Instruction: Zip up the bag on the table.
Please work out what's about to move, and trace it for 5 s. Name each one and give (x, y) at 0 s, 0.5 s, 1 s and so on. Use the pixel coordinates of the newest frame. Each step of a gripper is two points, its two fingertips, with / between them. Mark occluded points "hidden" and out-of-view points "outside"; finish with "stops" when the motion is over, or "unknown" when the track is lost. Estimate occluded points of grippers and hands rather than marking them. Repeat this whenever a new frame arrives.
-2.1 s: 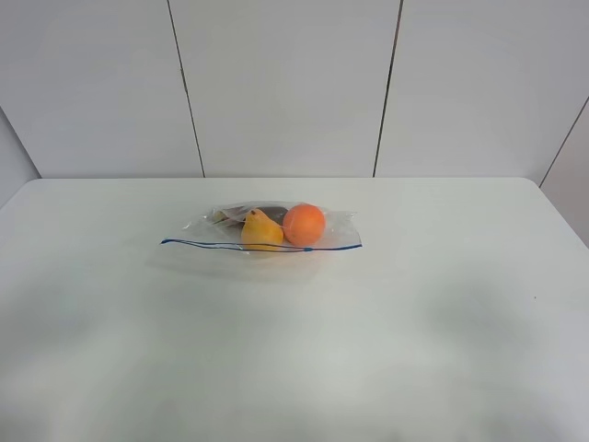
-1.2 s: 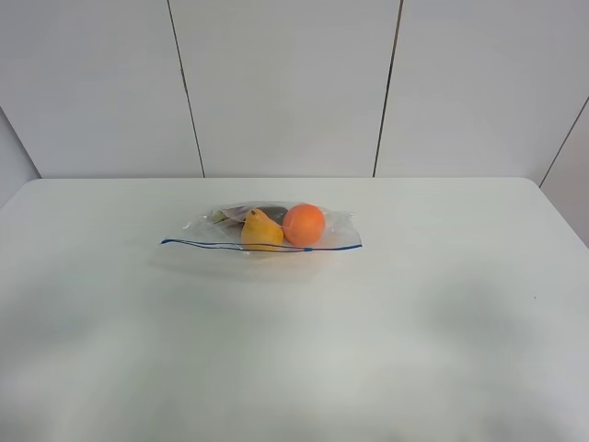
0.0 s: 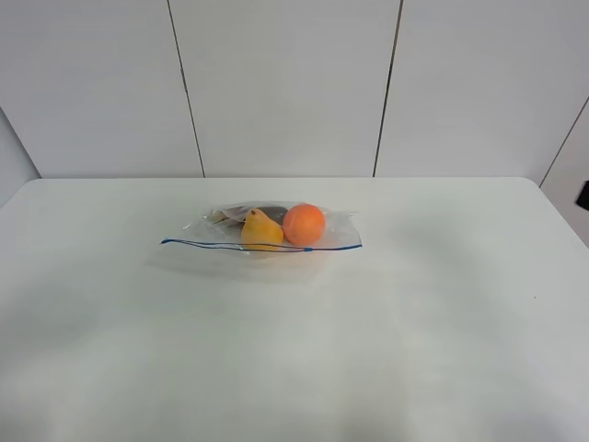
left gripper: outside outside outside outside outside outside outside (89, 182)/(93, 204) (168, 186)/(208, 271) (255, 212)/(290, 286) (276, 235)/(302, 292)
right gripper: (576, 202)/(587, 226) (438, 221)/(474, 247) (366, 223)/(392, 252) (328, 233)/(346, 252) (332, 245)/(336, 250) (329, 247)/(333, 251) (326, 249)/(330, 254) (323, 250)/(327, 256) (322, 250)/(326, 256) stops

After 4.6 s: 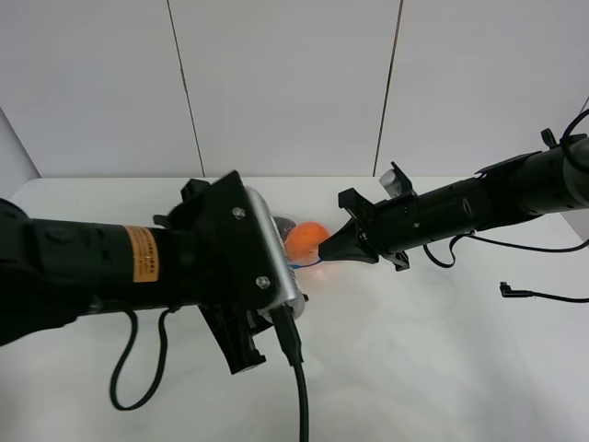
left gripper: (274, 230)/(306, 296) (276, 237)/(300, 291) (279, 244)/(294, 285) (291, 245)/(304, 279) (297, 257)/(303, 278) (298, 263)/(302, 274) (298, 265)/(300, 270) (297, 267)/(299, 270) (294, 268)/(296, 271) (253, 260)/(255, 264) (206, 251)/(207, 254)

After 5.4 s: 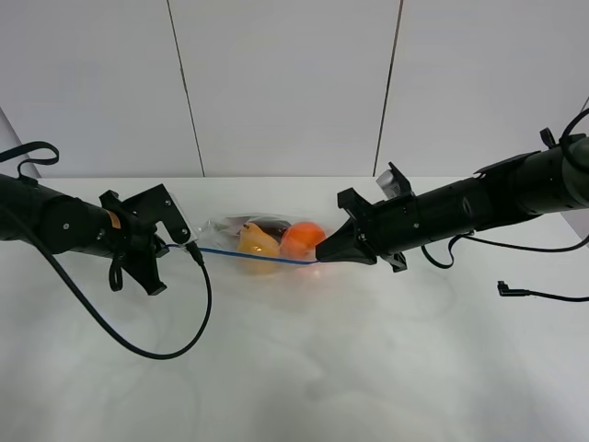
clear zip bag with blue zipper holding fruit: (263, 241) (263, 243) (263, 244) (262, 245) (260, 247) (259, 249) (258, 251) stops
left gripper: (171, 244)/(172, 248) (169, 246)/(170, 250) (166, 247)/(168, 253) (158, 244)/(160, 252) (127, 221)/(129, 234) (96, 198)/(97, 217) outside outside outside outside outside
right gripper: (316, 254)/(319, 260) (317, 257)/(320, 262) (318, 259)/(321, 265) (319, 262)/(323, 267) (321, 264)/(324, 269) (323, 267)/(326, 271) (324, 269)/(327, 274) (325, 271)/(328, 276) stops

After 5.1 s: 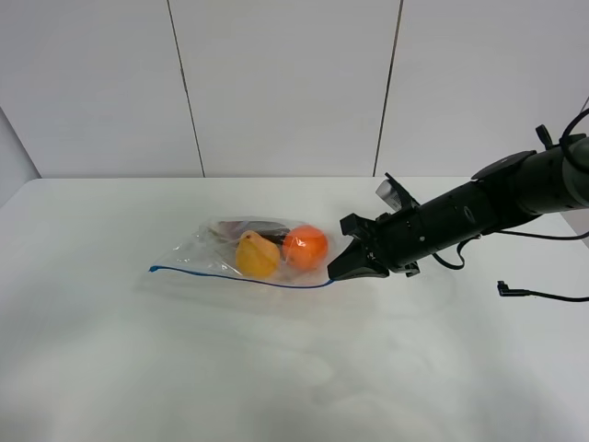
right gripper: (328, 274)/(331, 279) (328, 274)/(333, 280) (321, 271)/(341, 282) (323, 272)/(351, 283) (372, 227)/(373, 256) (412, 207)/(429, 230) (430, 184)/(445, 206) (468, 146)/(478, 169) outside outside outside

